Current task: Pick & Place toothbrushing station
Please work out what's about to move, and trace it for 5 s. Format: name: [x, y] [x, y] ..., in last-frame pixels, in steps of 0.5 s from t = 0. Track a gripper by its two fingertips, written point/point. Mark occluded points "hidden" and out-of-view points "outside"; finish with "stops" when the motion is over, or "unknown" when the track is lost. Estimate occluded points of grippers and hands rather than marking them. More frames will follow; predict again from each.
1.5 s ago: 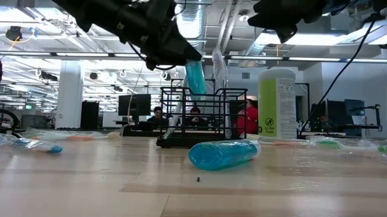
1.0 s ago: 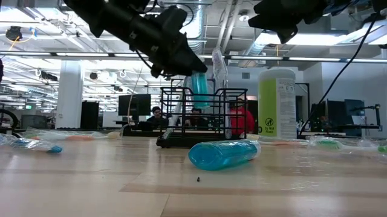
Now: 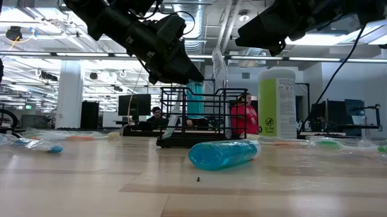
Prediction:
blue mouthwash bottle: [195, 95] [195, 98] [195, 101] [195, 105] [195, 115] stops
robot's left gripper: [198, 84]/[202, 80] [198, 84]/[202, 80] [199, 91]/[202, 88] [199, 91]/[203, 88] [199, 90]/[203, 87] [203, 74]/[206, 69] [204, 55]/[207, 48] [199, 24]/[199, 12] [196, 14]/outside stops
robot's right gripper: [238, 33]/[236, 42] [238, 33]/[236, 42] [238, 31]/[235, 40] [238, 30]/[236, 39] [238, 30]/[236, 39] [239, 30]/[236, 40] [239, 30]/[236, 40] [259, 42]/[248, 53] [258, 94]/[247, 99] [253, 117]/[243, 119] [254, 119]/[244, 120]

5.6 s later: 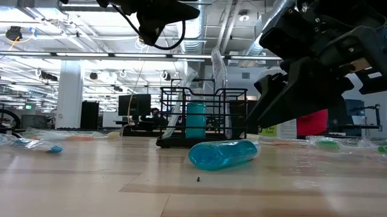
blue mouthwash bottle: [224, 154] [224, 154] [224, 154] [224, 154] [210, 156] [206, 156] [200, 157] [198, 157] [191, 157] [182, 160] [180, 161]
robot's right gripper: [255, 122]/[244, 124] [257, 125]/[243, 125] [258, 125]/[243, 124] [247, 133]/[233, 132] [246, 161]/[232, 158] [244, 159]/[244, 158] [242, 147]/[229, 145] [231, 140]/[214, 135] [225, 144]/[208, 139] [222, 141]/[206, 137] [212, 124]/[192, 118]

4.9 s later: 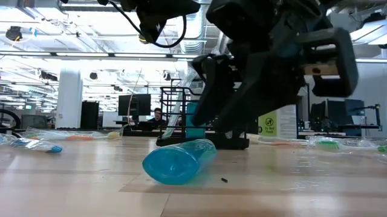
blue mouthwash bottle: [180, 161] [180, 161] [180, 161] [180, 161] [180, 161] [180, 161] [175, 160] [167, 160] [160, 159] [158, 159] [185, 140]
robot's left gripper: [197, 6]/outside [197, 7]/outside [196, 7]/outside outside outside outside outside outside outside [163, 3]/outside outside
robot's right gripper: [211, 126]/[192, 120] [214, 122]/[195, 116] [214, 120]/[193, 113] [222, 123]/[200, 116] [216, 118]/[194, 111] [207, 129]/[185, 121] [215, 142]/[192, 134] [214, 143]/[192, 136] [208, 169]/[185, 160] [208, 170]/[194, 164] [216, 143]/[204, 139]

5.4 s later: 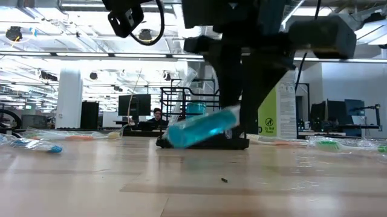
blue mouthwash bottle: [206, 126] [214, 75] [219, 60] [220, 47] [213, 30] [204, 20] [201, 19] [199, 17] [198, 15] stops
robot's left gripper: outside outside [185, 7]/outside [190, 14]/outside [195, 13]/outside [197, 16]/outside [198, 21]/[198, 5] [196, 22]/[197, 6] [195, 20]/[195, 8] stops
robot's right gripper: [238, 121]/[227, 117] [237, 71]/[230, 67] [243, 63]/[236, 58] [243, 50]/[237, 45] [235, 34]/[230, 27] [227, 22]/[222, 16] [225, 22]/[220, 15] [222, 20]/[218, 13] [220, 18]/[216, 12] [229, 24]/[222, 13] [248, 15]/[245, 7]

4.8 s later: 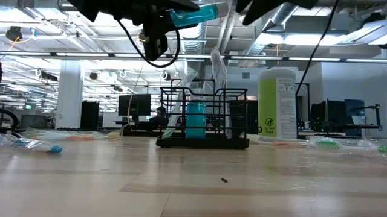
blue mouthwash bottle: [199, 14] [200, 10] [201, 1] hidden hidden hidden hidden hidden hidden hidden hidden
robot's left gripper: [196, 21]/[197, 10] [197, 19]/[197, 9] [203, 6]/outside outside outside outside outside outside outside outside outside
robot's right gripper: [243, 25]/[237, 13] [264, 3]/[266, 1] outside outside outside outside outside outside outside outside outside

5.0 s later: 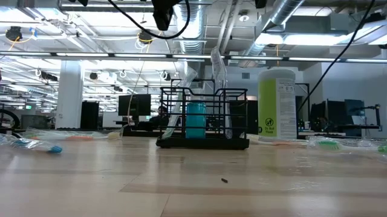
blue mouthwash bottle: hidden hidden [212, 46] [210, 69] [208, 91] [205, 102] [203, 110] [200, 112] stops
toothbrush in clear wrapper: [223, 92] [223, 92] [223, 92] [224, 94] [225, 96] [227, 98] stops
robot's right gripper: outside outside [215, 27]/[217, 33] [216, 48]/[218, 52] [204, 67]/[206, 71] [199, 86]/[202, 89] [197, 91]/[200, 94] [192, 82]/[195, 86] [194, 84]/[199, 89] [218, 64]/[220, 69] [251, 80]/[254, 82]

